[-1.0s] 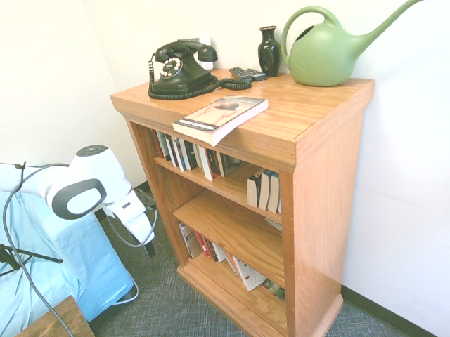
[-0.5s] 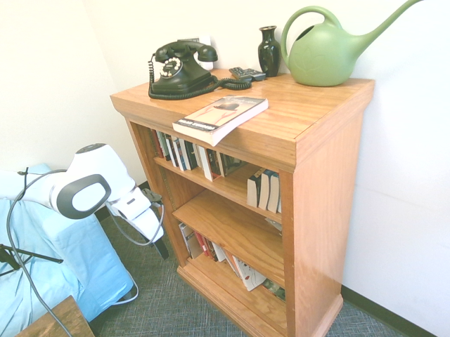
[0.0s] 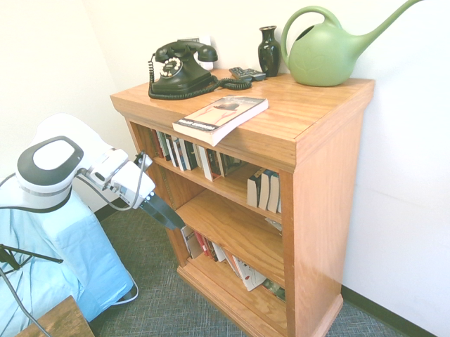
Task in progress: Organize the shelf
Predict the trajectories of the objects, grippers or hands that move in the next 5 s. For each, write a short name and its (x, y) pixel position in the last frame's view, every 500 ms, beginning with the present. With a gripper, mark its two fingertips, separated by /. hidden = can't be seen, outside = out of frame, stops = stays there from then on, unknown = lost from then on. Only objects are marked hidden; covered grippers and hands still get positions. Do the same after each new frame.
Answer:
paperback book with bowler hat cover: (221, 118) (221, 118) (221, 118) (221, 118) (221, 118) (221, 118) (221, 118) (221, 118) (213, 114) (172, 126) (169, 179)
gripper: (182, 229)/(173, 229) (172, 167)/(176, 188) (183, 122)/(192, 151) (200, 113)/(206, 141) (204, 108)/(208, 136) (212, 105)/(216, 133) (214, 110)/(216, 132) (213, 115)/(214, 126) (204, 116)/(204, 118) (162, 131)/(162, 133) (158, 188)/(158, 188)

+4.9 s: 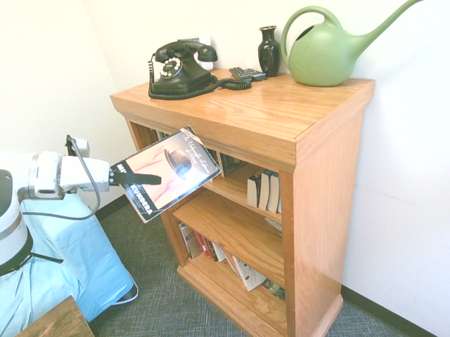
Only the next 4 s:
paperback book with bowler hat cover: (167, 174) (178, 201) (208, 194) (217, 192) (226, 190) (236, 187) (242, 184) (246, 181) (247, 179)
gripper: (157, 181)/(157, 181) (167, 204)/(166, 204) (197, 201)/(196, 200) (208, 198)/(207, 197) (222, 203)/(220, 202) (238, 194)/(236, 193) (249, 192)/(247, 191) (252, 190)/(249, 188) (249, 197)/(237, 190)

